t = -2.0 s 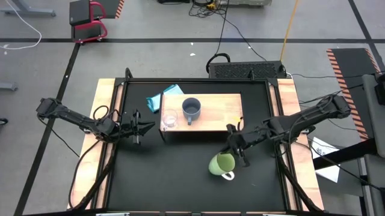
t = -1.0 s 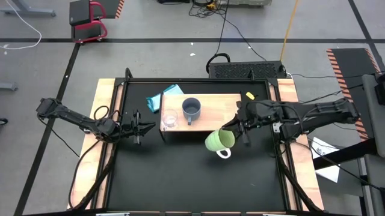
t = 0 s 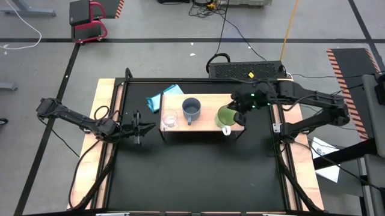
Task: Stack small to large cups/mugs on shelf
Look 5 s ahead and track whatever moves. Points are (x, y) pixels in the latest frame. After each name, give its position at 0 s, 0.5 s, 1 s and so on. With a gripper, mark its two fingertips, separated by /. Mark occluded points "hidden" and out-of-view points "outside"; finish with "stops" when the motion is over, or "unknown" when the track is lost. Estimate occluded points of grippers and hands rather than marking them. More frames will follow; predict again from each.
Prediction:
green mug with white handle: (226, 118) (223, 112) stops
right gripper: (226, 106)/(227, 108) (224, 100)/(224, 102) (225, 98)/(226, 100) (226, 100)/(227, 101) (226, 100)/(227, 102) (226, 100)/(227, 102) (226, 100)/(226, 102) (224, 95)/(226, 104) (224, 94)/(225, 104) (232, 94)/(230, 102) (244, 104)/(241, 110)

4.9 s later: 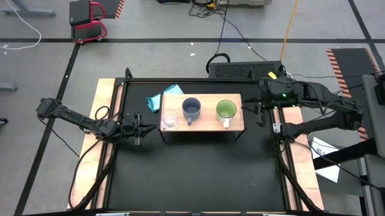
left gripper: (157, 125)/(157, 127) (157, 132)/(157, 133) (158, 136)/(158, 137) (157, 137)/(157, 138) (156, 139)/(156, 140) (155, 135)/(155, 136) (153, 125)/(153, 126) (152, 124)/(152, 126) stops
right gripper: (243, 101)/(241, 108) (248, 113)/(245, 117) (243, 121)/(241, 123) (239, 129)/(238, 130) (243, 129)/(242, 131) (246, 126)/(246, 127) (248, 123)/(248, 124) (248, 124)/(247, 125) (245, 129)/(245, 130) (245, 136)/(245, 137) (244, 137)/(244, 138)

